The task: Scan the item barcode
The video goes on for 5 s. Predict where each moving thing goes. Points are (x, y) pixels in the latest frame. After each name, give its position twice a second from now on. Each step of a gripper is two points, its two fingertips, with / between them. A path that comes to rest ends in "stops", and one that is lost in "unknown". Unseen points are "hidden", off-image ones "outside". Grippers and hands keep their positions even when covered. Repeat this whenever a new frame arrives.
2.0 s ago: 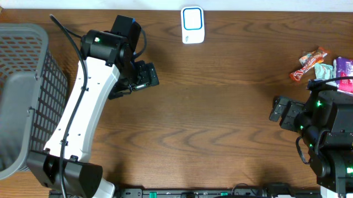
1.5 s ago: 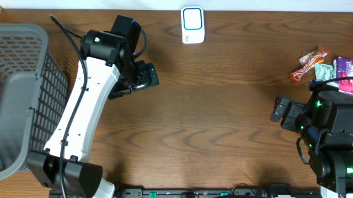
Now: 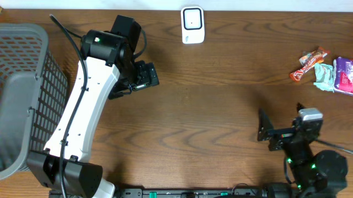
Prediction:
right gripper: (260, 109)/(298, 103) (249, 112)/(285, 102) (253, 109)/(289, 103) (258, 110)/(293, 109) stops

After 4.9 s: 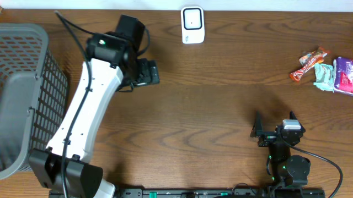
left gripper: (116, 82)/(152, 74) (116, 91)/(152, 89) (108, 97)/(143, 98) (100, 99)/(133, 103) (94, 101)/(129, 106) (95, 104)/(129, 110) (100, 109)/(132, 114) (99, 109)/(131, 113) (95, 110)/(127, 113) (91, 111)/(123, 112) (90, 111)/(123, 112)

